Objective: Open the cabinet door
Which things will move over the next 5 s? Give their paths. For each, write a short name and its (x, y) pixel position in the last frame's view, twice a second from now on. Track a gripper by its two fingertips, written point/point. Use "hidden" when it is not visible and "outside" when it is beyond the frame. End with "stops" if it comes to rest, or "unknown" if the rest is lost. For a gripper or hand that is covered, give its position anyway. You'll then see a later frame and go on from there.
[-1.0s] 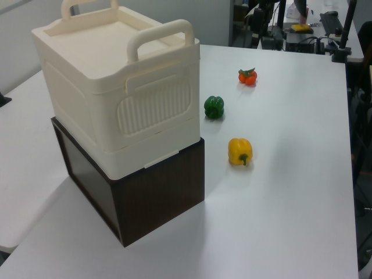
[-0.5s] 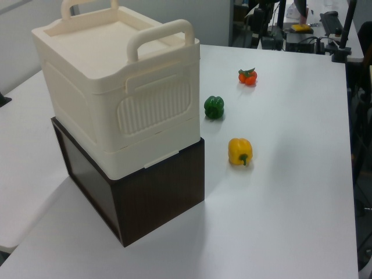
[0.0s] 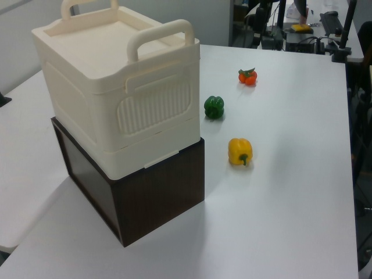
cream cabinet door: hidden hidden hidden hidden hidden hidden hidden hidden hidden (171, 68) (176, 63)
gripper: (262, 36)/(257, 46) (251, 45)/(259, 55) (235, 64)/(242, 69) (211, 72)/(217, 77) (199, 76)/(205, 81) (190, 75)/(196, 81) (190, 79)/(193, 82) (190, 79)/(193, 82) (194, 78)/(197, 80) (205, 73)/(208, 76) (219, 64)/(222, 66)

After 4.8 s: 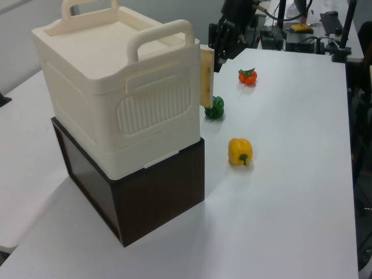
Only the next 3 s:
cream cabinet door: (174, 66) (179, 59) (180, 52) (176, 48) (173, 45) stops
gripper: (212, 70)/(215, 72) (224, 60)/(226, 62) (222, 45)/(224, 46) (210, 33)/(210, 34) (216, 17)/(216, 22) (260, 13)/(261, 21) (269, 24)/(262, 27)

